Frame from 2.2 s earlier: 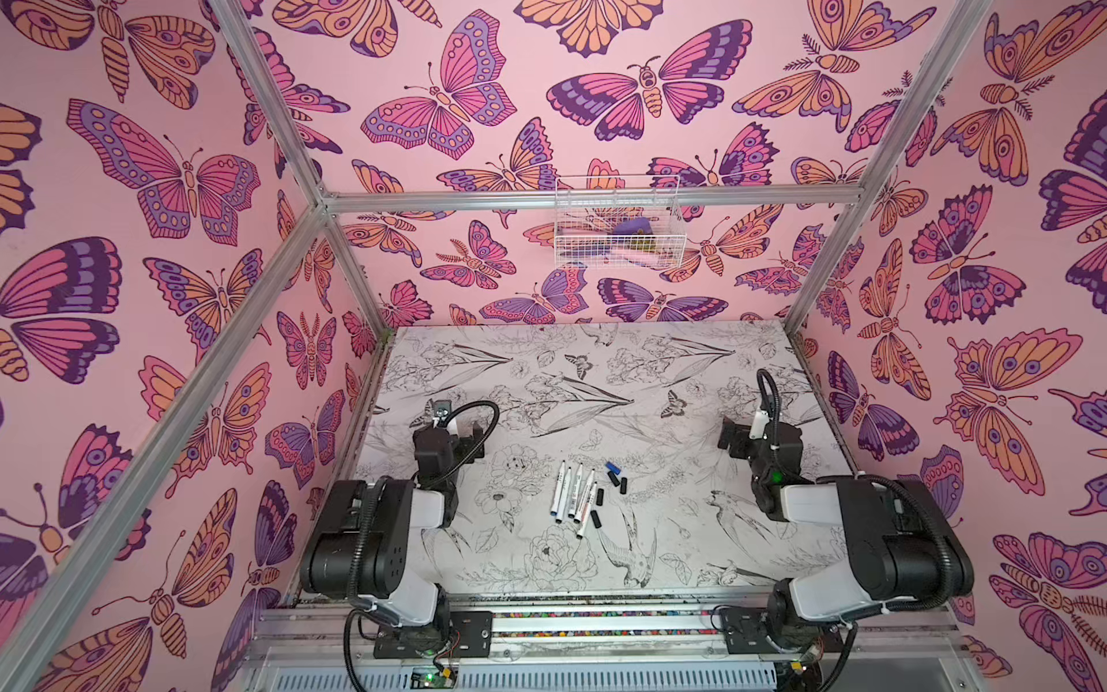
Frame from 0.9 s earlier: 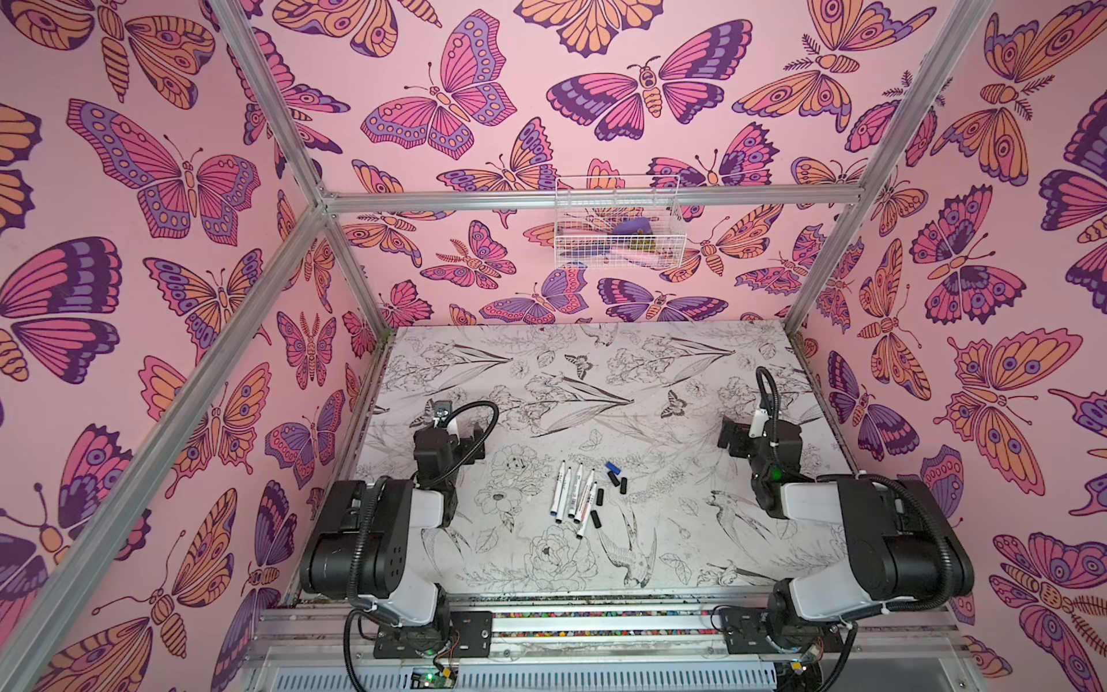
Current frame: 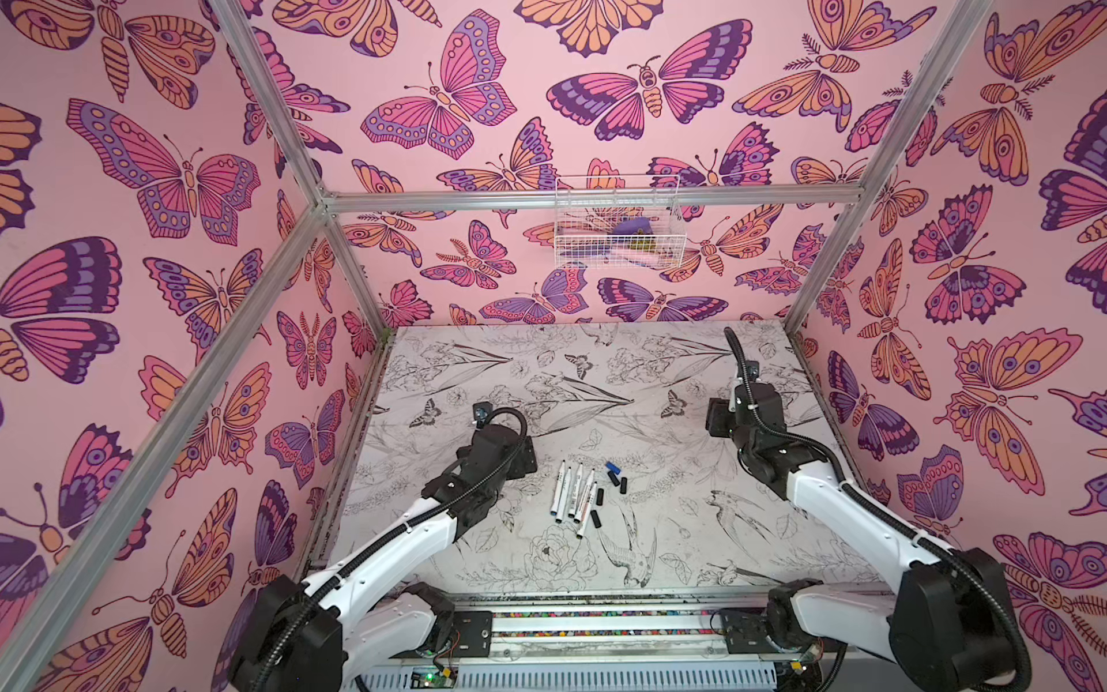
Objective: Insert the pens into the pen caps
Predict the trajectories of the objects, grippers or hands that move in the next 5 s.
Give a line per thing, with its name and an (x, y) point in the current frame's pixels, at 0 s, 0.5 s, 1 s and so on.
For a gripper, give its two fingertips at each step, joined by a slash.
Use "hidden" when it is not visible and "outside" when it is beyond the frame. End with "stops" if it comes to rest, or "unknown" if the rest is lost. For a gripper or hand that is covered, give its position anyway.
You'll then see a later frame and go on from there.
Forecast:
white pen with blue tip: (559, 486) (559, 486) (559, 486) (559, 486) (556, 487) (549, 487) (549, 479) (567, 458) (581, 461) stops
left gripper: (498, 452)/(529, 453) (540, 481)/(565, 483) (547, 489)/(569, 491) (548, 490)/(566, 492) (548, 492)/(563, 494) (544, 494)/(554, 496) (544, 486)/(554, 488) (562, 465)/(573, 467) (575, 463)/(587, 466) (581, 460)/(593, 464) (584, 456)/(597, 460)
right gripper: (711, 408)/(742, 408) (718, 408)/(748, 408) (718, 408)/(748, 408) (717, 409)/(746, 409) (716, 410)/(745, 410) (716, 411)/(745, 411) (692, 418)/(715, 416) (619, 436)/(623, 427) (589, 436)/(593, 427) (583, 438)/(587, 429) (581, 441)/(587, 431)

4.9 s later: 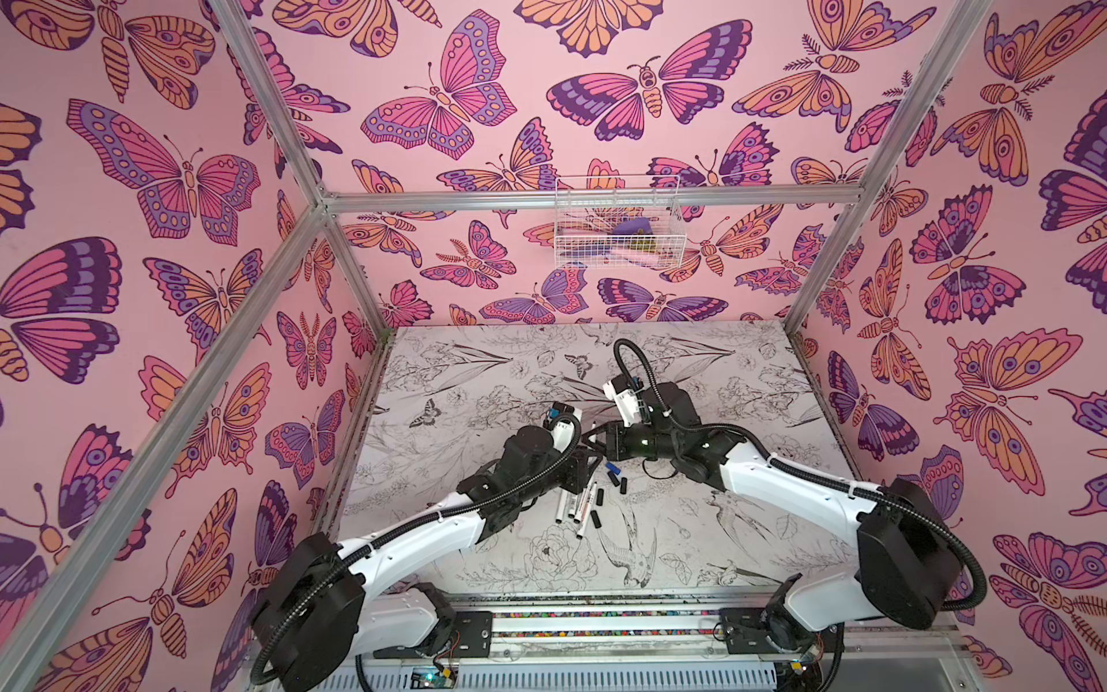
white pen with blue tip: (588, 460) (586, 457) (573, 446) (551, 454) (553, 458) (551, 458) (560, 461) (578, 465) (592, 459) stops
blue pen cap: (612, 467) (612, 467) (612, 467) (612, 467) (612, 467) hidden hidden (623, 405) (606, 409) stops
left gripper: (585, 457)/(597, 460) (583, 453)/(595, 457) (569, 450)/(581, 452) (548, 454)/(561, 455) (549, 458)/(563, 458) (548, 457)/(562, 457) (557, 460)/(571, 461) (574, 465)/(588, 467) (590, 461)/(604, 465) (592, 456)/(606, 458) (592, 453)/(605, 455)
right gripper: (581, 441)/(586, 431) (583, 441)/(588, 431) (595, 434)/(598, 426) (609, 462)/(618, 452) (606, 468)/(618, 461) (605, 470)/(615, 464) (611, 443)/(617, 437) (619, 398)/(621, 391) (602, 401)/(604, 394) stops

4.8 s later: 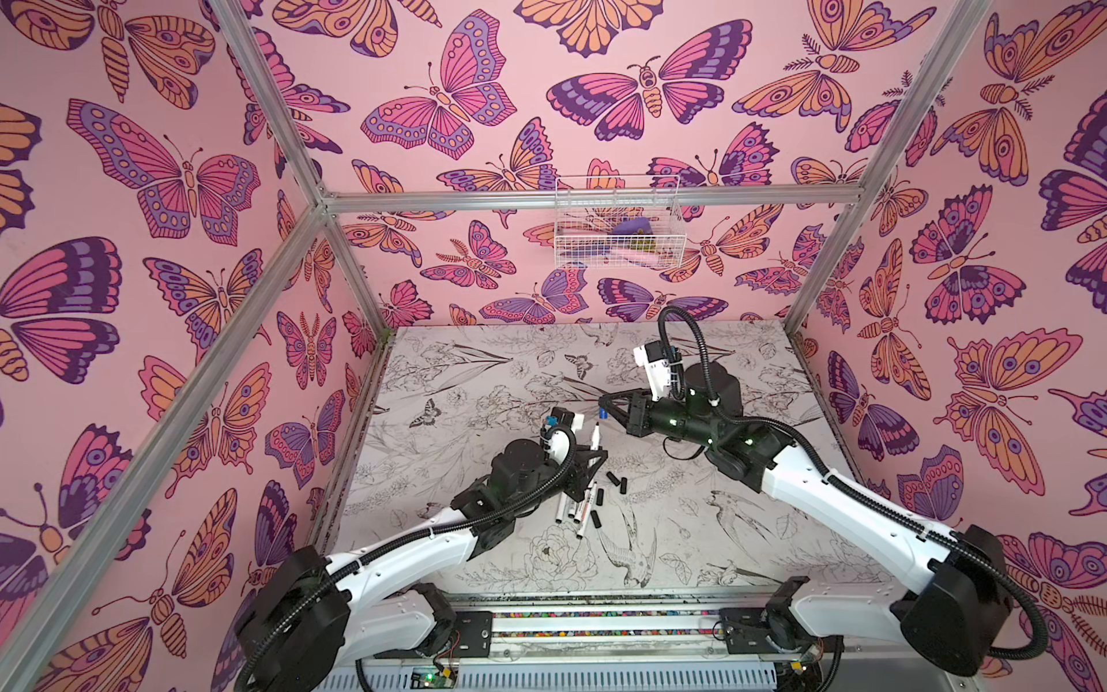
right gripper: (598, 405)/(602, 398) (595, 408)/(597, 401) (593, 408)/(595, 401) (592, 414)/(595, 407) (595, 419)/(598, 412) (593, 422)/(595, 413) (590, 421)/(593, 412) (588, 427)/(593, 412) (589, 423)/(593, 412) stops

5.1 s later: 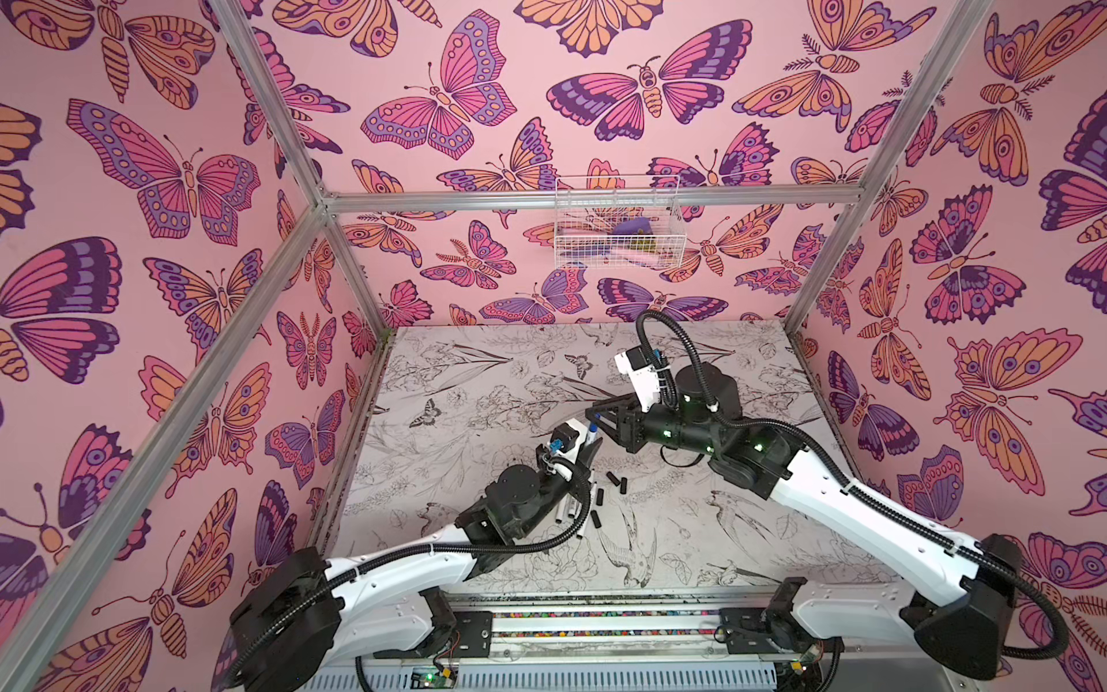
white pen with blue tip: (585, 450) (585, 444) (590, 429) (595, 427) (597, 427) (594, 433) (592, 443) (594, 444) (599, 437) (600, 428) (601, 423)
blue pen cap: (593, 426) (593, 418) (600, 403) (605, 400) (604, 403) (605, 411) hidden hidden hidden hidden (604, 393)
left gripper: (583, 443)/(598, 446) (583, 435)/(598, 439) (586, 422)/(602, 426) (590, 420)/(604, 424) (593, 422)/(609, 426) (588, 433)/(601, 439) (585, 446)/(597, 452) (586, 447)/(598, 453) (590, 441)/(602, 446) (592, 434)/(604, 439) (595, 429)/(609, 432)
right gripper: (585, 417)/(590, 408) (587, 407)/(591, 398) (592, 389)/(597, 381) (597, 388)/(600, 379) (597, 389)/(600, 381) (600, 405)/(602, 397) (602, 423)/(604, 413) (603, 426)/(605, 415) (605, 420)/(607, 410) (604, 410)/(606, 399) (602, 397)/(603, 387)

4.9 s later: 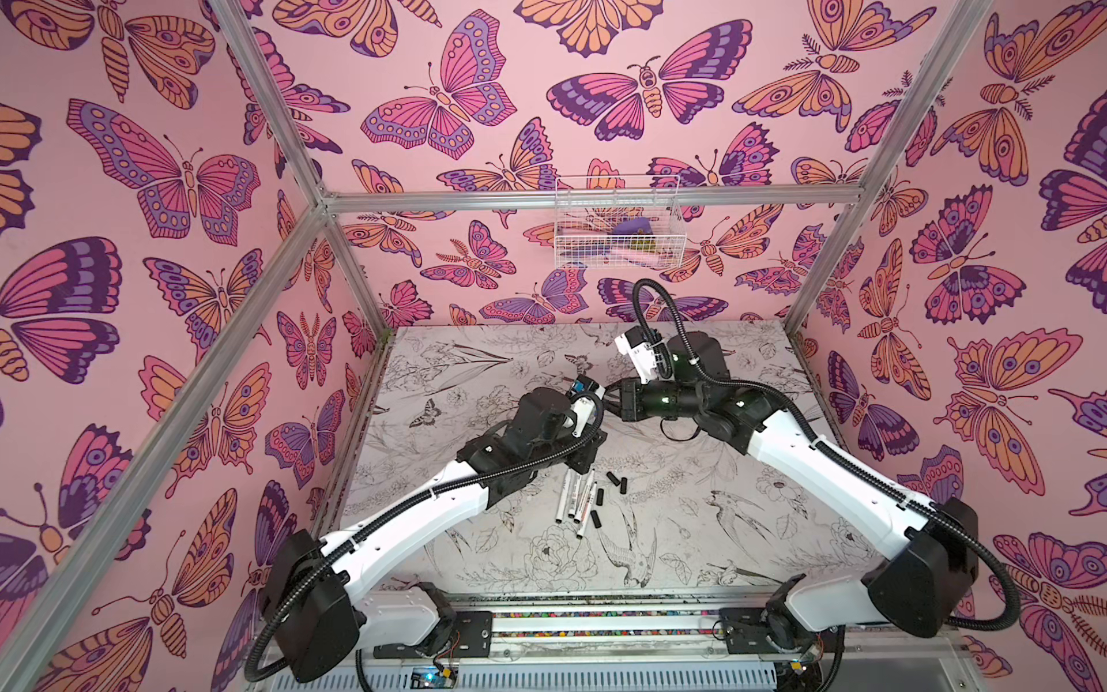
white pen with blue tip: (598, 424) (611, 418) (611, 432) (600, 437) (551, 426) (531, 442) (522, 448) stops
blue pen cap: (602, 394) (614, 387) (617, 405) (605, 412) (557, 398) hidden hidden (522, 426) stops
white pen with black tip: (564, 495) (564, 495) (564, 495) (564, 495) (564, 495) (564, 495) (564, 495) (564, 495) (563, 494) (560, 492) (573, 473)
left gripper: (592, 432)/(605, 436) (608, 414)/(625, 416) (609, 429)/(627, 431) (599, 436)/(615, 437) (547, 425)/(560, 426) (525, 443)/(539, 444) (514, 450)/(533, 452) (535, 472)/(555, 474) (547, 490)/(567, 491) (551, 498)/(567, 500) (567, 476)/(578, 479)
right gripper: (600, 401)/(602, 391) (608, 382)/(606, 370) (605, 403)/(605, 392) (611, 411)/(611, 401) (640, 398)/(638, 389) (641, 406)/(639, 397) (643, 410)/(643, 401) stops

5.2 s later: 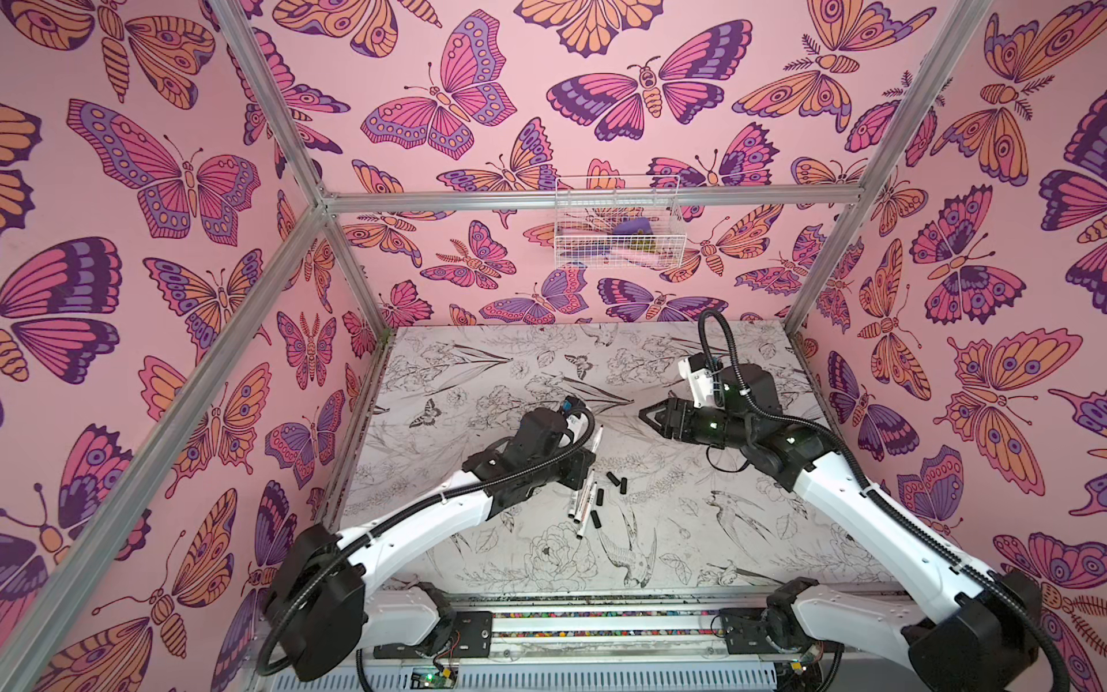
white pen with black tip: (590, 455) (600, 458) (602, 453) (605, 450) (608, 447) (609, 448) (599, 451) (571, 455) (553, 452) stops
left gripper: (583, 455)/(595, 458) (598, 448)/(611, 452) (600, 445)/(612, 448) (605, 442)/(618, 446) (610, 440)/(623, 445) (611, 441)/(625, 447) (600, 445)/(614, 450) (567, 449)/(581, 452) (550, 448)/(562, 450) stops
right gripper: (640, 419)/(640, 410) (609, 431)/(609, 422) (602, 429)/(604, 420) (603, 429)/(604, 420) (603, 429)/(605, 420) (606, 431)/(608, 422) (611, 431)/(614, 423) (617, 446)/(622, 437) (614, 480)/(623, 471) stops

